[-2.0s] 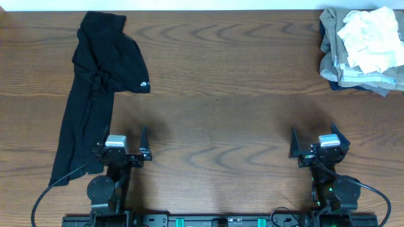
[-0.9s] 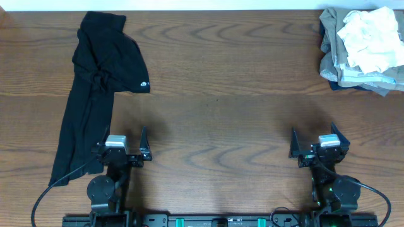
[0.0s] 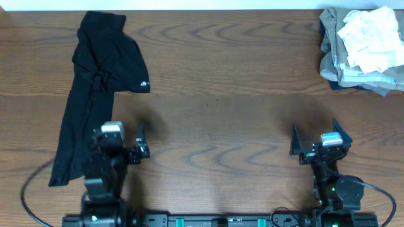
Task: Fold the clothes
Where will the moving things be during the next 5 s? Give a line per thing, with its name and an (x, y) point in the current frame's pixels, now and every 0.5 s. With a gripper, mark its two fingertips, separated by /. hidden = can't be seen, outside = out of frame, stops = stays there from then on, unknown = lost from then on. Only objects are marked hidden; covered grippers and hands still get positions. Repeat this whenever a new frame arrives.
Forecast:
black shirt: (97, 91) (97, 91) (97, 91) (97, 91) (98, 90) (98, 90) (106, 85) (129, 71) (170, 71) (211, 92) (216, 99)
robot's left gripper: (109, 126)/(142, 125) (101, 94)/(136, 92) (100, 60)/(134, 58) (87, 69)/(114, 63) (95, 80)/(103, 78) (92, 69)/(93, 69) (84, 12)/(85, 12) outside outside (230, 22)/(231, 22) (230, 42)/(231, 42)
robot's right gripper: (294, 124)/(331, 118) (292, 80)/(330, 68) (273, 50)/(301, 39) (267, 57)/(291, 49) (262, 60)/(284, 51) (263, 59)/(283, 51) (258, 60)/(278, 52) (241, 67)/(260, 57) (248, 66)/(268, 58) (272, 70)/(297, 59) (252, 70)/(267, 48)

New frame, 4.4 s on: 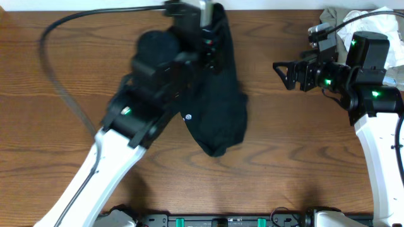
black shirt: (211, 91) (215, 98) (220, 105) (224, 106) (229, 100) (229, 101) (229, 102) (229, 102) (229, 102) (227, 100) (219, 101)
robot's left gripper: (226, 19)/(227, 19) (230, 38)/(231, 38) (225, 61)/(226, 61) (220, 64)/(221, 64) (161, 57)/(174, 59) (149, 87)/(161, 88) (142, 100)/(154, 102) (145, 102)/(158, 105) (157, 110)/(157, 110) (146, 88)/(147, 88) (119, 74)/(120, 74)
robot's right gripper: (273, 66)/(298, 56) (257, 71)/(274, 50) (230, 73)/(238, 48) (224, 64)/(224, 64) (274, 41)/(274, 41) (273, 47)/(273, 47) (274, 49)/(274, 49) stops

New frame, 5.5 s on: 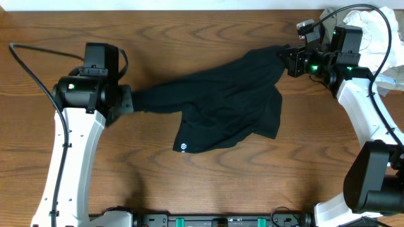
black shirt: (220, 102) (218, 109) (216, 111) (215, 112) (215, 112) (211, 110) (206, 97) (210, 79) (224, 98) (225, 114) (218, 104)
robot's left gripper: (115, 106)/(116, 106) (146, 151)/(149, 150) (147, 112)/(166, 108) (141, 104)/(157, 100) (141, 105)/(158, 104) (154, 105)/(155, 105) (122, 57)/(122, 57) (91, 42)/(91, 42) (70, 79)/(71, 79) (64, 93)/(65, 93) (96, 68)/(97, 68)
robot's right gripper: (278, 52)/(278, 52) (278, 53)/(278, 53) (278, 54)/(278, 54) (278, 55)/(278, 55) (278, 55)/(278, 55) (278, 55)/(278, 55) (282, 51)/(282, 51) (314, 33)/(314, 33) (353, 59)/(353, 59) (361, 60)/(361, 60) (305, 40)/(305, 40)

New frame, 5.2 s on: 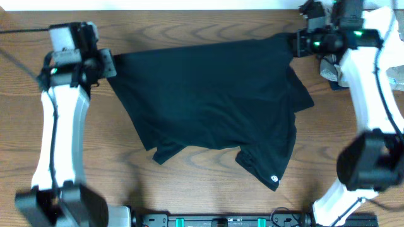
black shirt: (217, 99) (217, 96) (218, 92) stops
robot's left gripper: (103, 61)/(104, 60) (122, 44)/(122, 44) (112, 32)/(139, 29) (106, 58)/(135, 53) (111, 108)/(142, 97) (138, 143)/(161, 136) (144, 139)/(159, 136) (152, 133)/(155, 132) (148, 139)/(149, 139) (135, 111)/(136, 111) (133, 111)/(133, 111)
robot's right gripper: (289, 39)/(289, 39) (264, 28)/(264, 28) (250, 16)/(274, 11) (260, 24)/(288, 22) (271, 66)/(303, 68) (265, 99)/(291, 100) (260, 113)/(283, 113) (260, 113)/(283, 113) (261, 116)/(283, 116) (262, 133)/(282, 134) (252, 160)/(270, 161)

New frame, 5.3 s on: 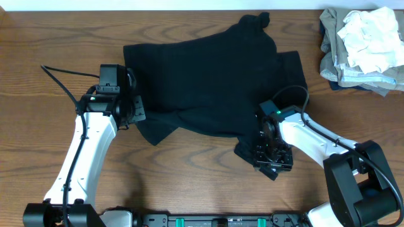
black shirt: (217, 91) (218, 90) (218, 89) (219, 89) (217, 87) (215, 87) (215, 93) (216, 99) (216, 102) stops
robot's left gripper: (133, 112)/(133, 112) (133, 115)/(133, 115) (128, 126)/(129, 126) (128, 137)/(129, 137) (132, 118)/(133, 118) (136, 118)/(137, 118) (136, 149)/(137, 149) (134, 161)/(135, 161) (137, 150)/(138, 150) (136, 140)/(137, 140) (137, 137)/(138, 136)
robot's right gripper: (257, 170)/(276, 172) (271, 174)/(271, 174) (285, 143)/(285, 143) (313, 126)/(313, 126) (307, 76)/(307, 76) (293, 78)/(293, 78) (305, 120)/(305, 120) (313, 133)/(313, 133) (308, 103)/(308, 103) (284, 90)/(284, 90) (278, 82)/(278, 82)

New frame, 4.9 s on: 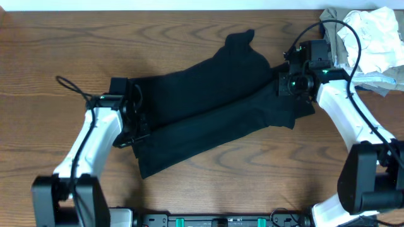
robot's left gripper: (138, 139)/(138, 139) (132, 129)/(144, 125) (116, 112)/(135, 106) (111, 84)/(129, 79) (116, 79)/(131, 76) (124, 81)/(128, 80) (125, 87)/(126, 87) (118, 77)/(118, 77) (124, 77)/(125, 77) (124, 77)/(125, 77) (125, 80)/(125, 80)
robot's right gripper: (279, 84)/(279, 84) (269, 79)/(281, 79) (263, 60)/(285, 58) (257, 47)/(280, 41) (257, 51)/(280, 45) (258, 53)/(280, 47) (257, 43)/(279, 36) (241, 38)/(259, 34) (236, 38)/(246, 39) (242, 46)/(242, 46) (245, 66)/(245, 66)

